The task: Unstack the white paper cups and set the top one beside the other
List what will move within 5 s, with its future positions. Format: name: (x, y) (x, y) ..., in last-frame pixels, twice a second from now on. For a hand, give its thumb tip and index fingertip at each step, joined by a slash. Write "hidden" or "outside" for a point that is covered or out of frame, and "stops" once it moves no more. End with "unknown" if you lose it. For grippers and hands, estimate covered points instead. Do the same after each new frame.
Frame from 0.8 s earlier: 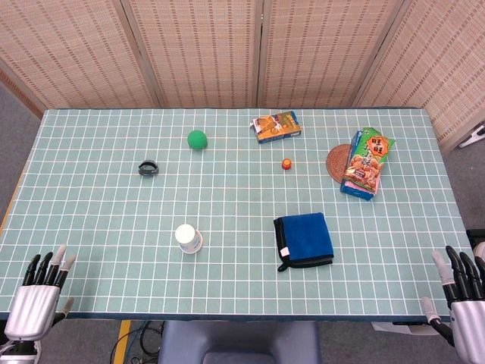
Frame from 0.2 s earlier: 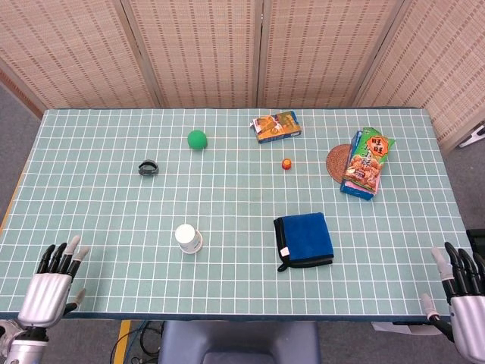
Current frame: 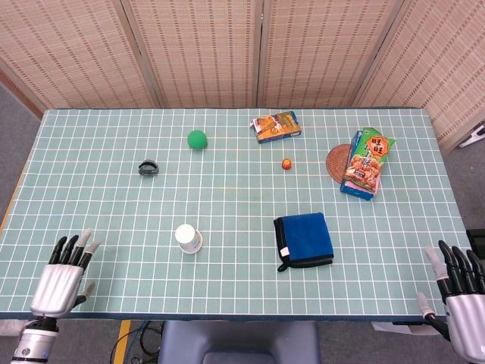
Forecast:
left hand: (94, 284)/(99, 242) (122, 258)/(130, 219) (148, 248)/(158, 211) (163, 248)/(173, 212) (171, 249)/(181, 215) (178, 251)/(188, 217) (180, 250)/(189, 218) (179, 249)/(187, 219) (179, 248)/(187, 221) stops
right hand: (419, 293)/(428, 247) (424, 283)/(434, 237) (429, 277)/(440, 230) (433, 276)/(444, 227) (435, 277)/(447, 229) stops

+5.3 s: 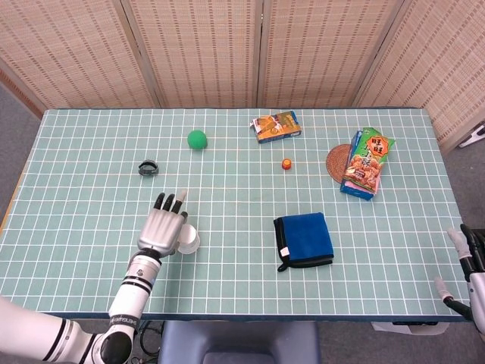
white paper cup: (186, 238) (186, 235) (173, 223) (152, 228) (144, 234) (139, 236) (140, 238) stops
left hand: (178, 246)/(186, 221) (177, 244)/(183, 220) (161, 234)/(167, 208) (141, 238)/(144, 211) (132, 242)/(135, 217) (127, 243)/(129, 219) (128, 245)/(131, 221) (131, 246)/(134, 222) (133, 246)/(136, 214) (116, 257)/(118, 215) (75, 281)/(70, 236)
right hand: (438, 278)/(450, 229) (437, 277)/(449, 228) (436, 276)/(447, 228) (432, 277)/(443, 229) (430, 279)/(439, 231) (430, 280)/(439, 231) (430, 280)/(438, 232) (430, 280)/(438, 232) (429, 281)/(437, 232) (426, 282)/(433, 234) (425, 284)/(432, 236)

